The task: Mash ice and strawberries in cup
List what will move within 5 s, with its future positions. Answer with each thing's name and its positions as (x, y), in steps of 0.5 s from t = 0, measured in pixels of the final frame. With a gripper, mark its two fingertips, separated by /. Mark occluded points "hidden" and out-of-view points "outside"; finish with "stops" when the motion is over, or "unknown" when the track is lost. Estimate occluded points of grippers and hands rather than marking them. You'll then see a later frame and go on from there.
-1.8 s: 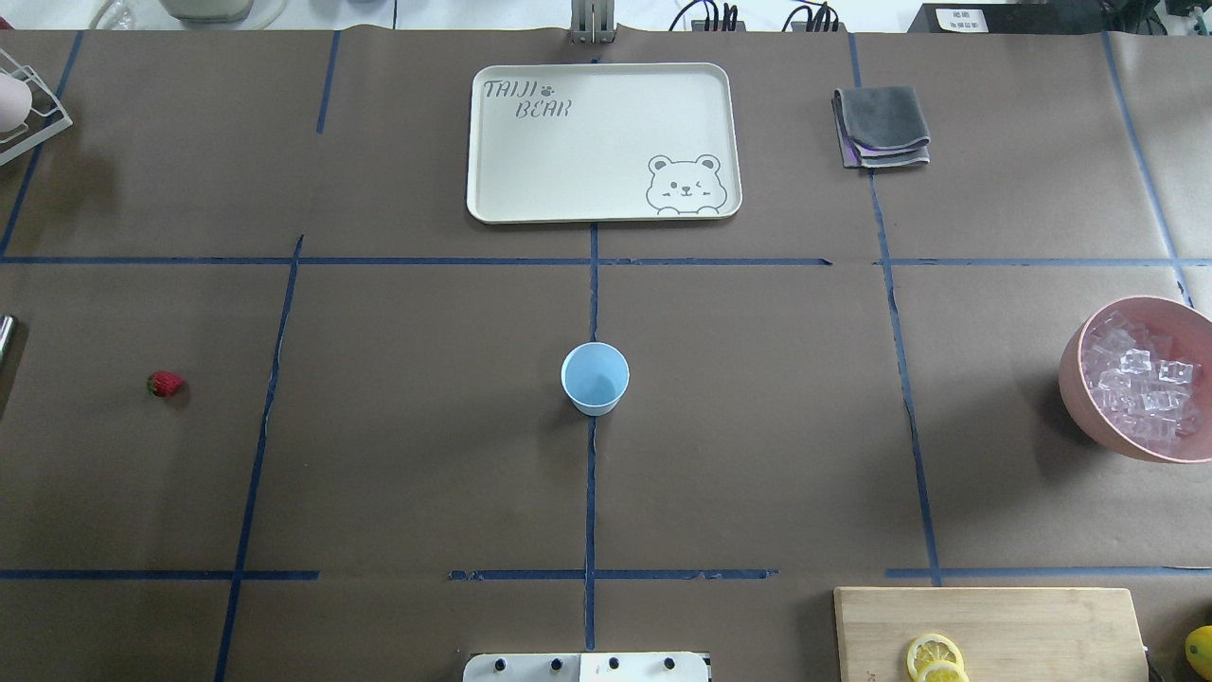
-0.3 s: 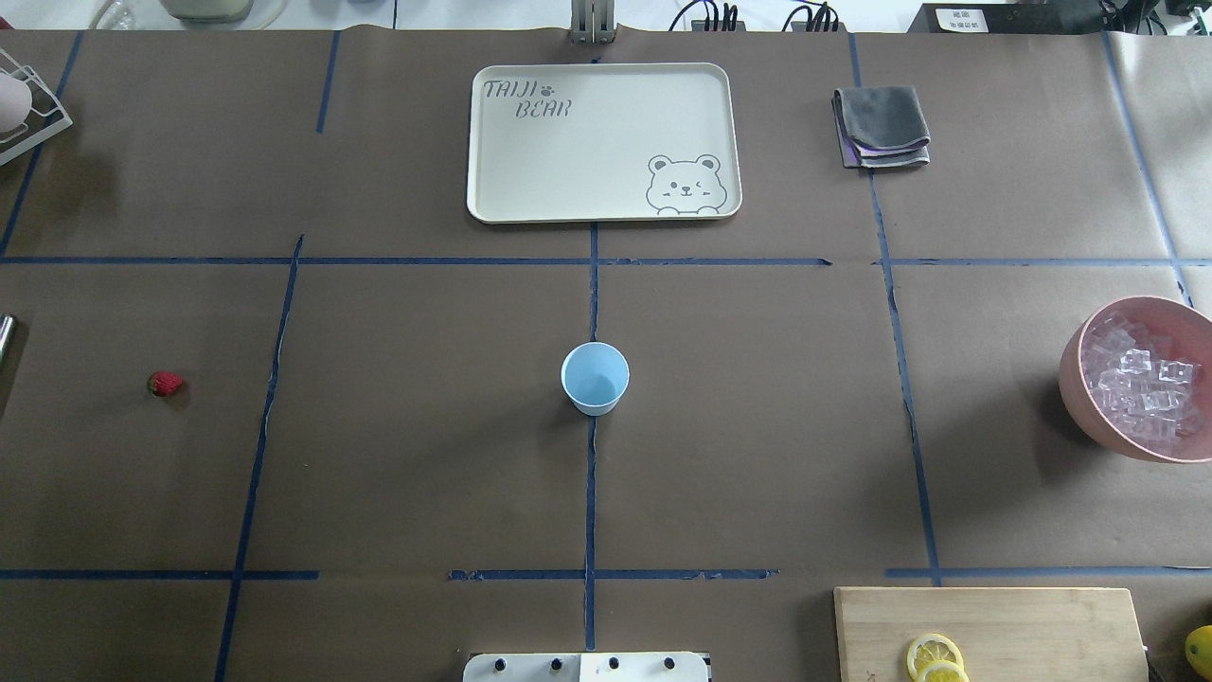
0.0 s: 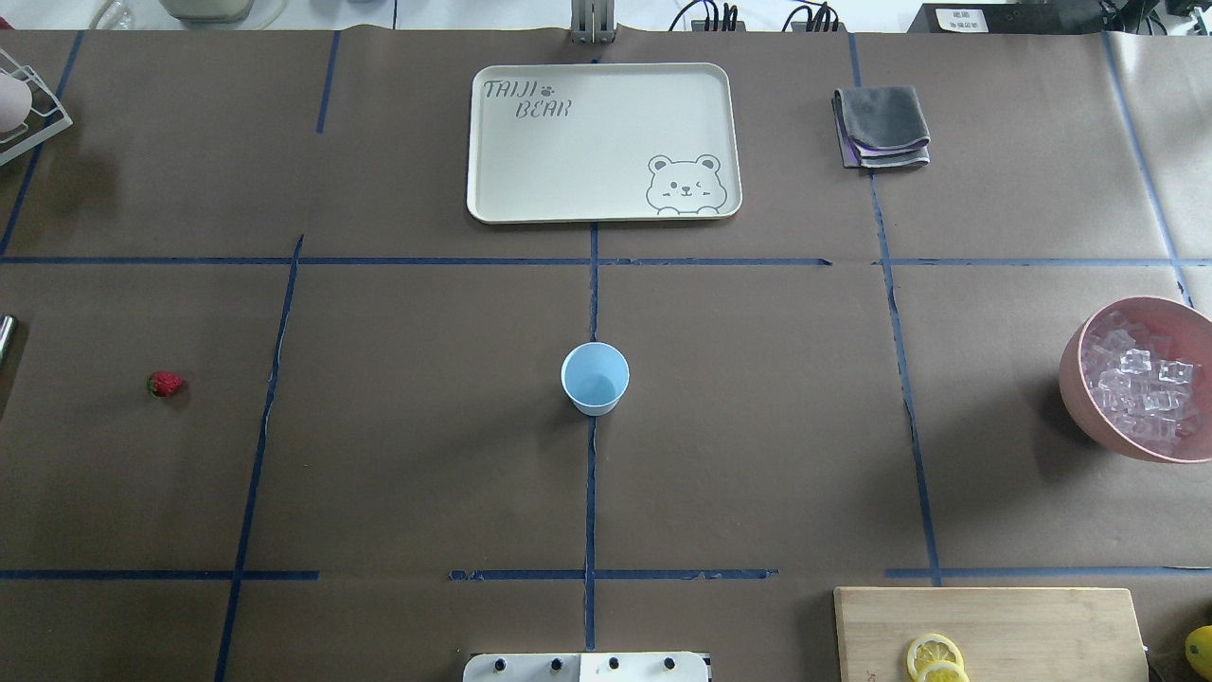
robot's right gripper: outside outside (1175, 342)/outside (1139, 381)/(1204, 378) (1142, 400)/(1202, 395) (1143, 402)/(1203, 394) (1135, 401)/(1191, 393) (1135, 404)/(1189, 396) (1135, 404)/(1187, 397) (1136, 407)/(1186, 400) (1147, 403)/(1168, 400)

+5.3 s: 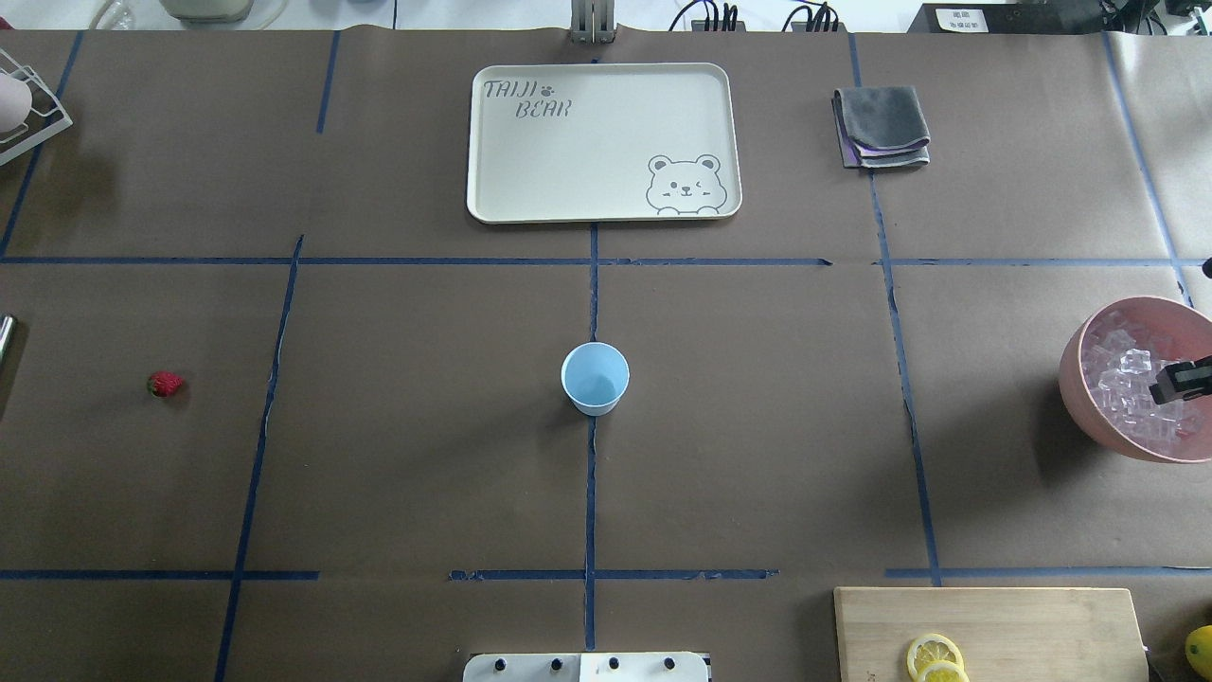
clear ice cube: (1168, 402) (1116, 344) (926, 335) (719, 332) (618, 365) (596, 381) (592, 387) stops
robot's right gripper: (1156, 395)/(1177, 391) (1113, 342)/(1135, 338) (893, 298)/(915, 294) (693, 332)/(716, 329) (617, 367)/(638, 363) (593, 381)/(615, 377) (583, 384)/(604, 380) (560, 378)/(625, 367) (593, 347)/(670, 335) (751, 327)/(832, 309) (925, 314)/(1008, 292)

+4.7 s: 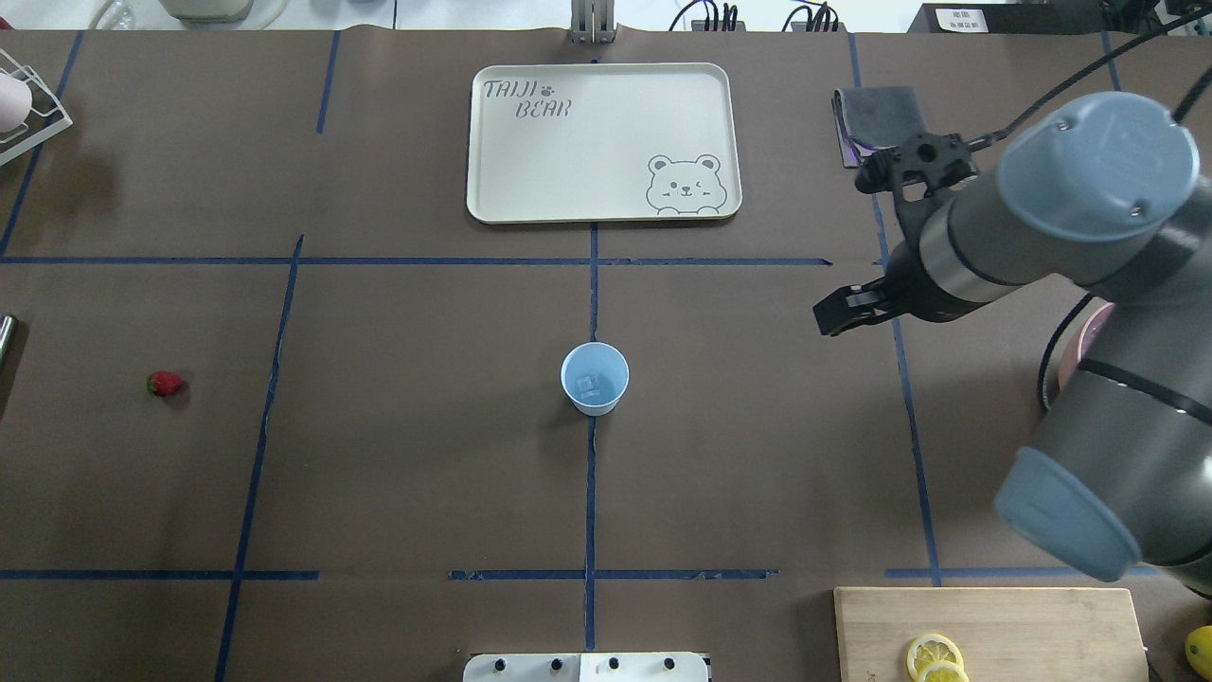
robot's right gripper: (835, 325)/(917, 304) (1013, 304)/(1094, 284) (1123, 302)/(1200, 284) (1168, 325)/outside (1173, 339)/outside (1158, 358)/(1209, 329) (1164, 372)/(1205, 347) (1165, 376)/(1201, 353) (1157, 380)/(1192, 356) stops

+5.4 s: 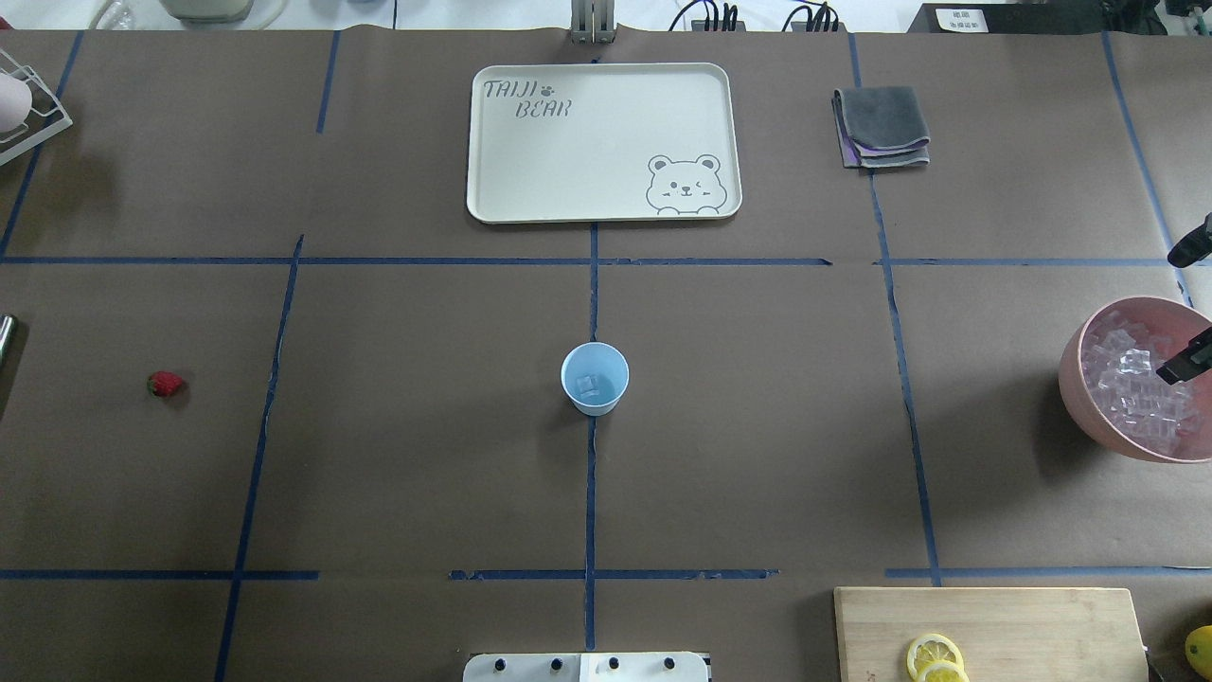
clear ice cube: (1174, 383) hidden hidden (1121, 256) (910, 265) (726, 338) (629, 382) (595, 381) stops
robot's right gripper: (1166, 377)/(1184, 364) outside outside (1118, 231)/(1144, 221) (874, 262)/(902, 257) (689, 338)/(719, 335) (609, 378)/(637, 375) (576, 373)/(604, 370) (576, 373)/(606, 370) (557, 365)/(628, 358) (671, 323)/(755, 320)

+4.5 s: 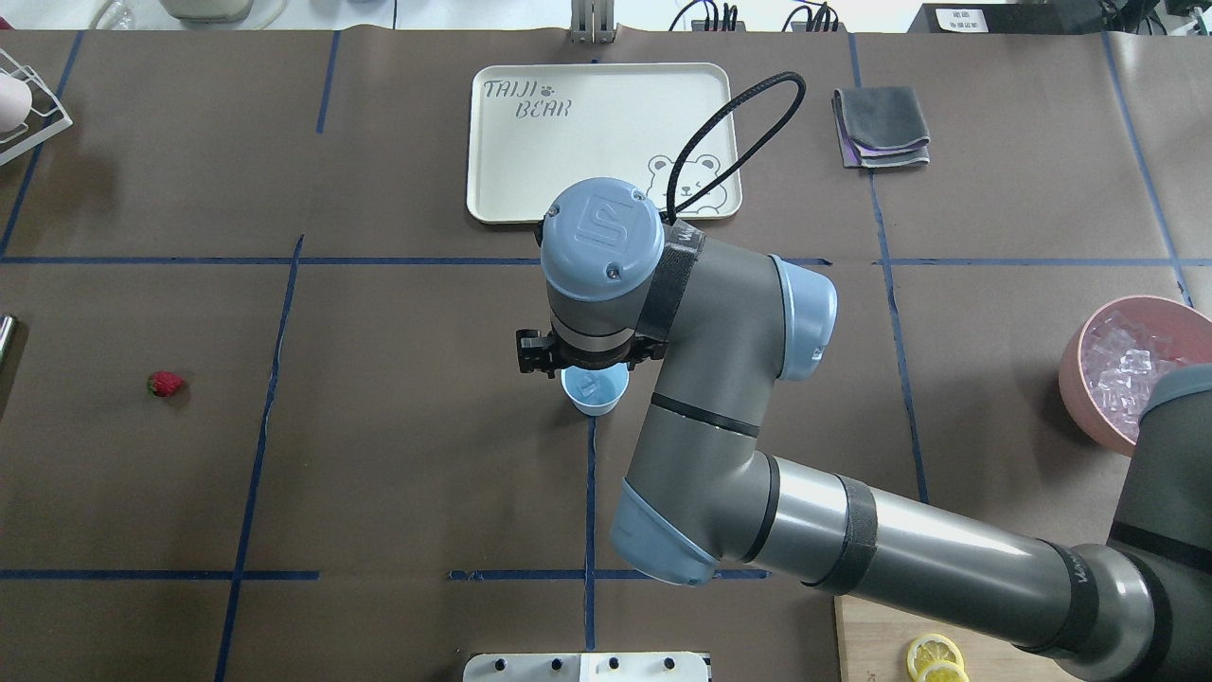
robot's right gripper: (559, 367)/(625, 361) (658, 326)/(741, 323) (841, 280)/(927, 282) (1010, 281)/(1095, 286) (1100, 301)/(1184, 307) (1122, 330)/(1206, 332) (1124, 340)/(1205, 341) (1114, 357)/(1180, 356) (1115, 361)/(1173, 359) (1109, 354)/(1158, 352) (1111, 358)/(1159, 355)

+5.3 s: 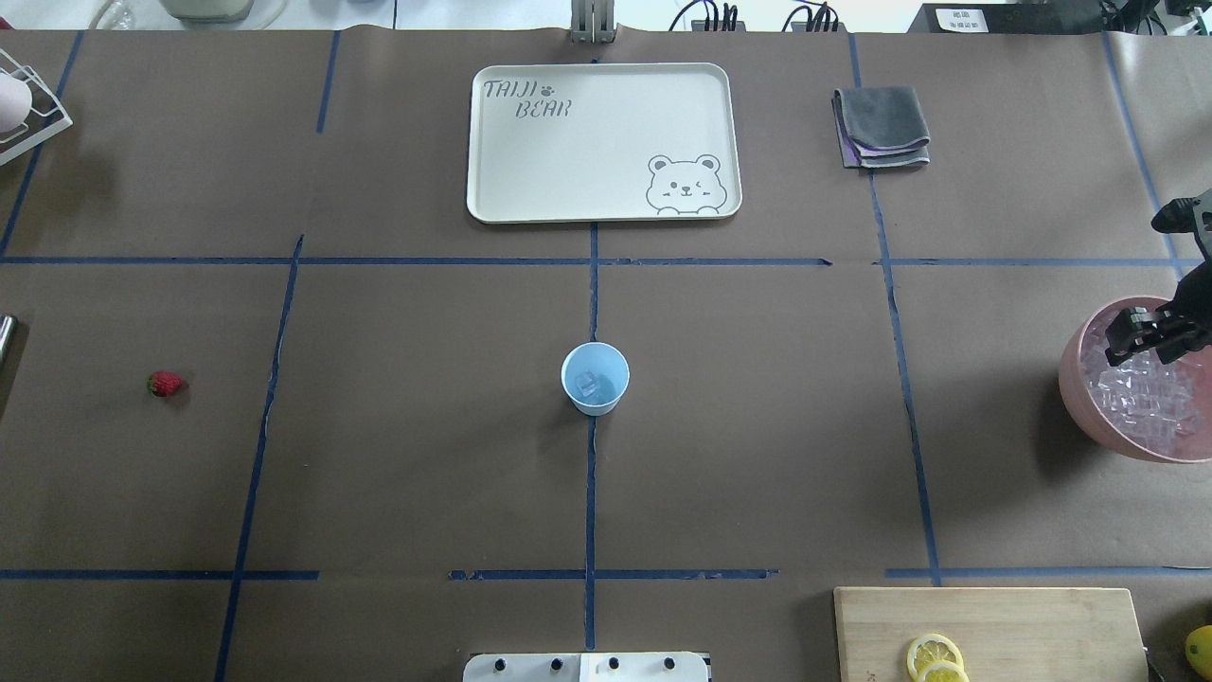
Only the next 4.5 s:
clear ice cube: (1134, 362) (1138, 365) (1151, 363) (1166, 360) (1078, 312) (897, 286) (738, 302) (619, 330) (594, 360) (593, 368)
robot's right gripper: (1111, 359)/(1158, 356) (1111, 362)/(1154, 359) (1121, 361)/(1141, 360) (1148, 357)/(1169, 355) (1073, 301)/(1094, 297) (861, 276)/(883, 270) (716, 303)/(738, 300) (612, 328)/(632, 326) (583, 359)/(604, 357) (582, 363)/(603, 361)

